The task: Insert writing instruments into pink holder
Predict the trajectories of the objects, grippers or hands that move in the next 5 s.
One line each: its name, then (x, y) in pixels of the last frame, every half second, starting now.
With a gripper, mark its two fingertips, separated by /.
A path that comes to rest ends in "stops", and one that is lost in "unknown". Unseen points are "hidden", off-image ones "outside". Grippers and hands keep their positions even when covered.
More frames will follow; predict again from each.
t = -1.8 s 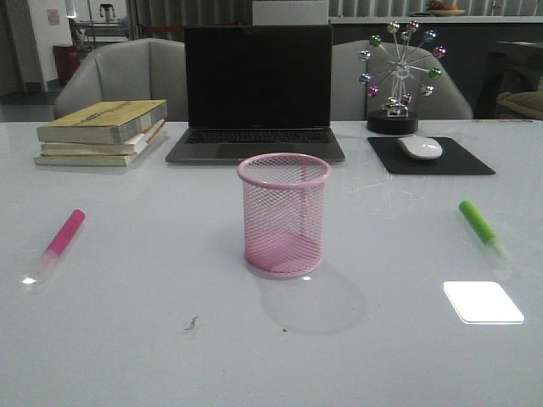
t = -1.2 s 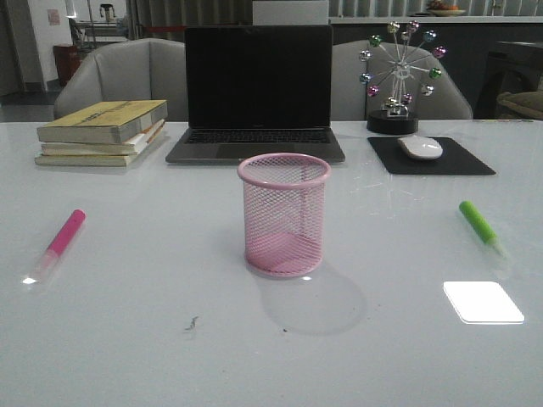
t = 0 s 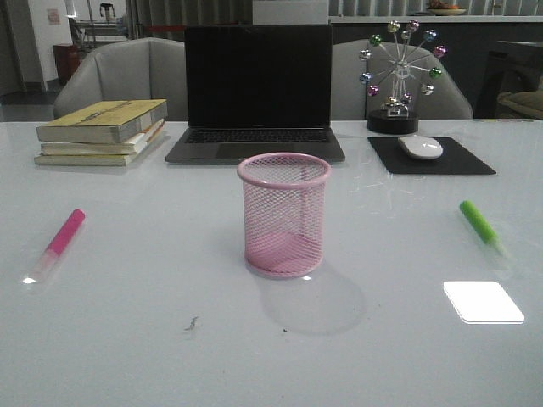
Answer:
green highlighter pen: (484, 231) (484, 231) (484, 231) (484, 231) (484, 231) (484, 231) (485, 231) (467, 200) (419, 136) (299, 57) (274, 96)
robot's right gripper: outside outside outside outside outside (478, 167)/(522, 165) (464, 235)/(506, 234) (463, 236)/(488, 236) (405, 113)/(427, 114) (277, 38)/(301, 41) (254, 98)/(278, 98)

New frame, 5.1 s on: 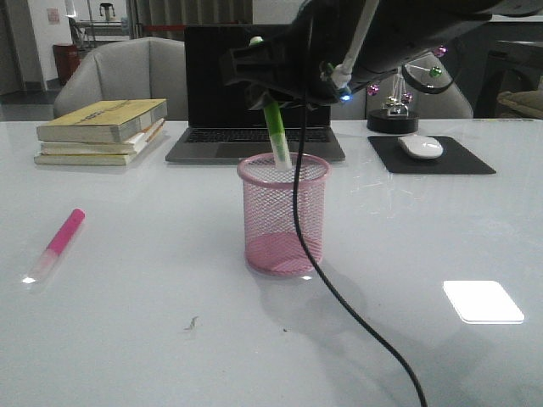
green highlighter pen: (271, 104) (280, 192) (280, 194) stops
pink highlighter pen: (58, 245) (58, 245) (58, 245) (58, 245) (58, 245) (58, 245) (58, 245) (58, 245) (57, 246) (74, 221) (143, 125)
robot's left gripper: outside outside outside outside outside outside/(26, 21) (46, 144)/(83, 141) (53, 217)/(90, 214) (56, 237)/(91, 235) (67, 238)/(84, 237) (148, 108)/(164, 107)
robot's right gripper: (254, 98)/(278, 98) (252, 97)/(293, 96) outside outside outside stops

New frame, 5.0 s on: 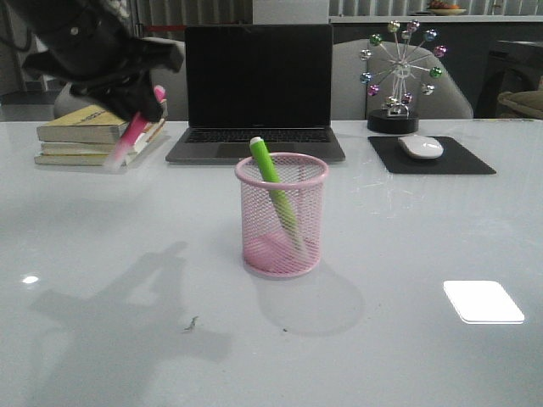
pink highlighter pen: (135, 128) (246, 83) (297, 91) (291, 162) (282, 199) stops
robot's left gripper: (139, 121)/(155, 120) (250, 36)/(268, 32) (307, 76)/(326, 74) (295, 79)/(334, 74) outside outside outside outside stops

